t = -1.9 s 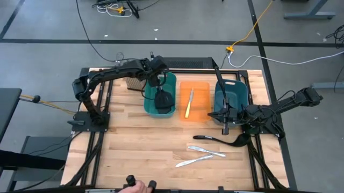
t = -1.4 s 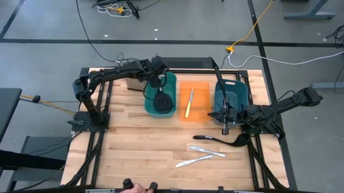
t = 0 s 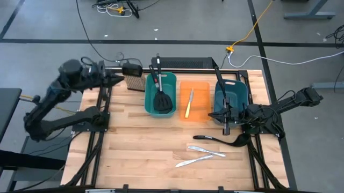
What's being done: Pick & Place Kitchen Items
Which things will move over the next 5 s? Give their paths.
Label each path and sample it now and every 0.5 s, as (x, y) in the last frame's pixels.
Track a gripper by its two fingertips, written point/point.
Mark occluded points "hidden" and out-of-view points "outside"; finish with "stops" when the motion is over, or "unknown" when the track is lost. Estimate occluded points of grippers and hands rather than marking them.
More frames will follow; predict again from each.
robot's left gripper: (124, 77)/(124, 77) (125, 87)/(125, 87) (131, 94)/(131, 94) (133, 99)/(133, 99) (134, 101)/(134, 102) stops
robot's right gripper: (209, 115)/(209, 114) (209, 115)/(209, 114) (207, 114)/(207, 114) (205, 134)/(205, 134) (201, 156)/(200, 149) (206, 155)/(206, 149) (203, 159)/(202, 154) (203, 162)/(202, 157) (203, 163)/(202, 159) (201, 163)/(201, 161) (199, 162)/(199, 162)

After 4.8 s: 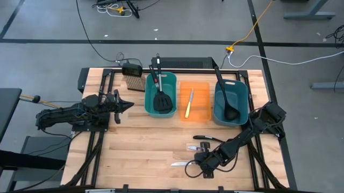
silver table knife: (190, 162) (190, 162) (190, 161) (189, 161) (185, 161) (182, 161) (183, 161) (183, 160) (184, 156) stops
robot's left gripper: (134, 103)/(134, 104) (135, 111)/(135, 111) (147, 122)/(147, 122) (167, 148)/(167, 149) (174, 158)/(174, 158) (169, 160)/(169, 160) (171, 159)/(171, 159) (170, 160)/(170, 160) (170, 159)/(170, 160) (170, 153)/(170, 153) (167, 153)/(167, 153)
robot's right gripper: (199, 163)/(199, 162) (198, 159)/(198, 159) (197, 159)/(197, 158) (197, 159)/(197, 159) (191, 158)/(192, 157) (190, 154)/(190, 154) (200, 164)/(199, 157) (199, 163)/(199, 157) (197, 159)/(197, 156) (194, 156)/(195, 152) (194, 155)/(195, 152)

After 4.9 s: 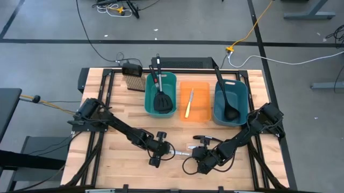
robot's right gripper: (194, 155)/(195, 152) (194, 156)/(195, 153) (197, 161)/(198, 155) (199, 161)/(199, 155) (201, 161)/(201, 155) (205, 162)/(205, 156) (203, 162)/(204, 156) (203, 160)/(204, 154) (203, 159)/(203, 155) (204, 158)/(204, 155) (203, 154)/(203, 154)

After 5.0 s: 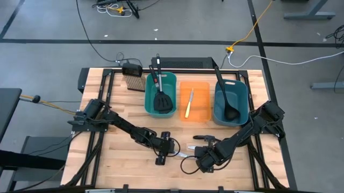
robot's right gripper: (203, 154)/(203, 154) (202, 156)/(202, 153) (201, 157)/(201, 154) (200, 156)/(200, 153) (201, 157)/(201, 154) (201, 167)/(202, 160) (201, 161)/(202, 154) (199, 159)/(200, 152) stops

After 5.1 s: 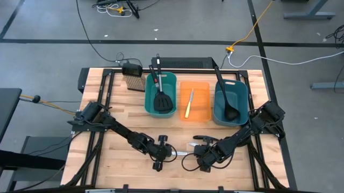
robot's left gripper: (166, 157)/(166, 157) (166, 156)/(166, 156) (167, 152)/(167, 152) (170, 152)/(170, 152) stops

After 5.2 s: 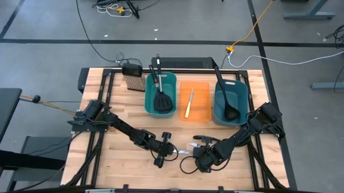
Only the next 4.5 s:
robot's left gripper: (171, 152)/(171, 152) (172, 149)/(172, 150) (175, 144)/(174, 150) (174, 143)/(173, 150) (173, 145)/(172, 151) (173, 149)/(173, 149) (173, 149)/(173, 149) (171, 149)/(171, 150) (159, 141)/(159, 143) (147, 124)/(147, 124)

